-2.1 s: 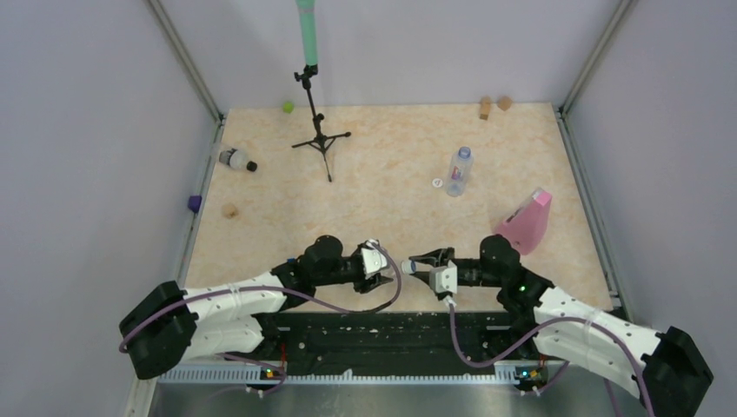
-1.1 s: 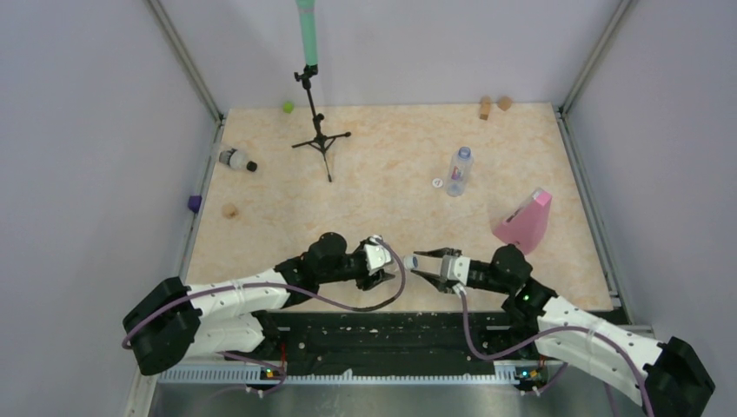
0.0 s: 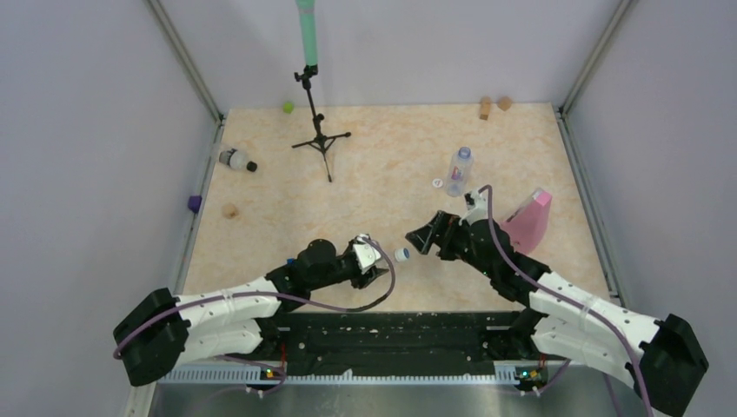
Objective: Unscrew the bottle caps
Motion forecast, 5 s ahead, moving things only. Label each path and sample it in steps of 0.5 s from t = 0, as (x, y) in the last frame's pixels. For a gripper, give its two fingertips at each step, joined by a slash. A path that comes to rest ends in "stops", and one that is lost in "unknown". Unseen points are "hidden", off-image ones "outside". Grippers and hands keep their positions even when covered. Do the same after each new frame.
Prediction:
robot's right gripper: (408, 234)/(432, 238) (428, 230)/(446, 245) (413, 237)/(434, 250) (401, 236)/(416, 246) (394, 243)/(406, 249) (393, 249)/(402, 252) (391, 251)/(396, 252) (391, 253)/(396, 253) (396, 265)/(399, 258) (396, 268)/(396, 258) (398, 268)/(404, 240)

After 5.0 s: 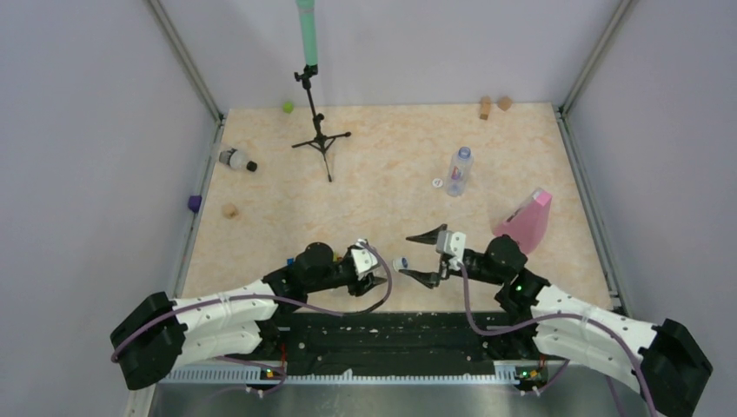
blue and white bottle cap: (400, 264) (397, 253) (395, 248) (395, 250) (395, 251) (394, 252) (393, 256) (394, 260) (394, 260) (394, 255) (395, 253)
robot's left gripper: (381, 262)/(387, 278) (378, 253)/(386, 269) (376, 248)/(384, 264) (376, 250)/(384, 266) stops
robot's right gripper: (399, 268)/(405, 239) (405, 226)/(422, 219) (402, 240)/(414, 245) (394, 248)/(404, 252) (394, 248)/(400, 250) (391, 251)/(396, 251) (388, 258)/(391, 251) (390, 267)/(390, 257) (390, 268)/(393, 254) (394, 256)/(406, 242) (398, 252)/(408, 252)

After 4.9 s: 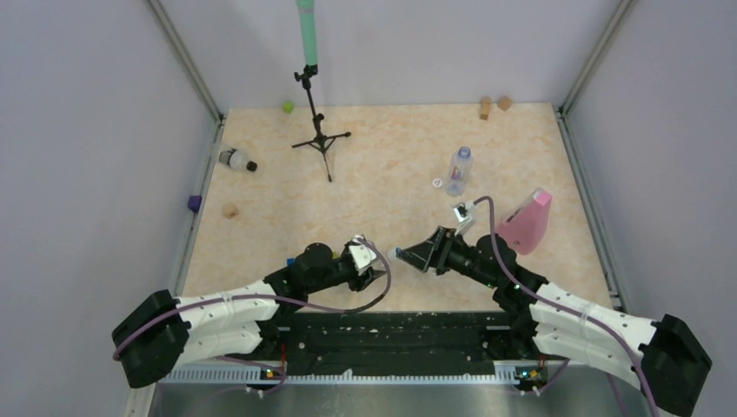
robot's right gripper: (398, 253)/(409, 252) (395, 252)/(405, 254) (395, 250)/(400, 251) (393, 252)/(397, 251) (391, 265)/(393, 257) (390, 273)/(392, 255) (399, 261)/(409, 241) (401, 247)/(411, 246) (394, 244)/(404, 247) (389, 247)/(392, 247) (385, 249)/(389, 246)

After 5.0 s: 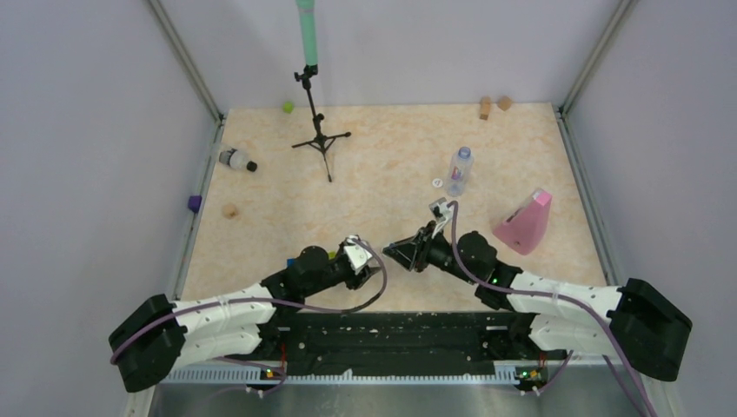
robot's left gripper: (372, 251)/(381, 267) (375, 261)/(381, 278) (376, 265)/(381, 283) (372, 255)/(379, 271) (376, 253)/(384, 269) (377, 253)/(384, 269) (376, 254)/(383, 270) (380, 259)/(386, 276) (382, 261)/(387, 279) (380, 255)/(386, 272) (381, 255)/(387, 271)
robot's right gripper: (385, 249)/(389, 246) (381, 267)/(382, 259) (382, 278)/(384, 260) (396, 257)/(405, 243) (387, 247)/(397, 247) (385, 249)/(392, 249) (386, 251)/(391, 249) (383, 262)/(386, 253) (392, 261)/(402, 243) (394, 250)/(406, 245) (388, 250)/(396, 247)

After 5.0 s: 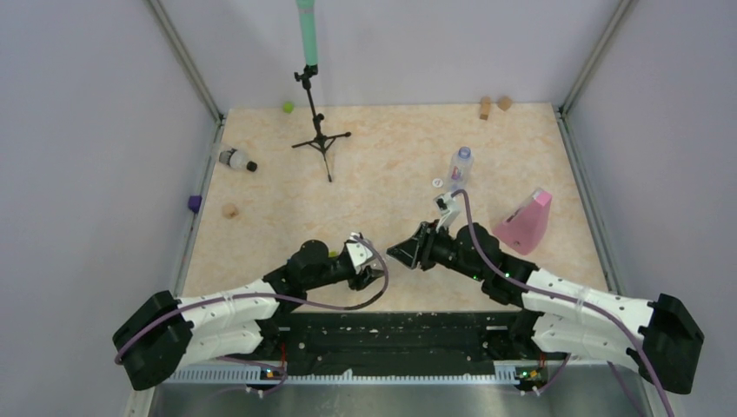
blue and white bottle cap: (391, 252) (393, 253) (394, 258) (394, 259) (395, 257) (393, 256) (394, 256) (396, 252) (397, 250) (408, 242) (420, 233)
robot's right gripper: (388, 249)/(395, 247) (390, 253)/(394, 249) (387, 264)/(389, 255) (389, 283)/(393, 258) (398, 259)/(408, 240) (385, 250)/(396, 244) (386, 253)/(395, 249) (394, 251)/(401, 247) (393, 254)/(399, 251) (401, 248)/(406, 246) (419, 228)/(427, 227)

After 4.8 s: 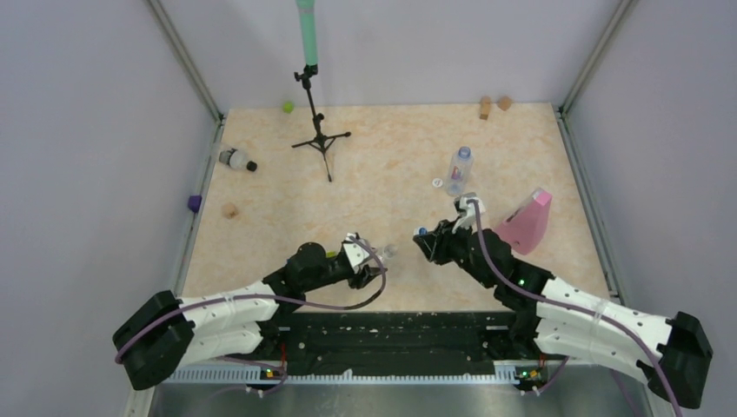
small clear plastic bottle: (372, 260) (366, 258) (365, 258) (365, 258) (362, 259) (363, 259) (365, 258) (366, 257) (375, 249) (411, 224) (449, 209)
blue and white bottle cap: (420, 233) hidden hidden hidden hidden hidden (411, 185) stops
robot's left gripper: (380, 252)/(387, 268) (373, 250)/(381, 266) (370, 251)/(378, 266) (370, 251)/(378, 267) (368, 251)/(377, 267) (369, 251)/(377, 267) (373, 251)/(381, 267) (371, 250)/(379, 265) (367, 245)/(381, 268) stops
robot's right gripper: (417, 235)/(424, 233) (410, 205)/(418, 204) (411, 195)/(418, 193) (405, 188)/(419, 186) (402, 191)/(417, 188) (390, 234)/(400, 227) (373, 256)/(384, 248) (373, 255)/(380, 249) (382, 247)/(389, 243) (418, 221)/(428, 219) (451, 196)/(462, 196)

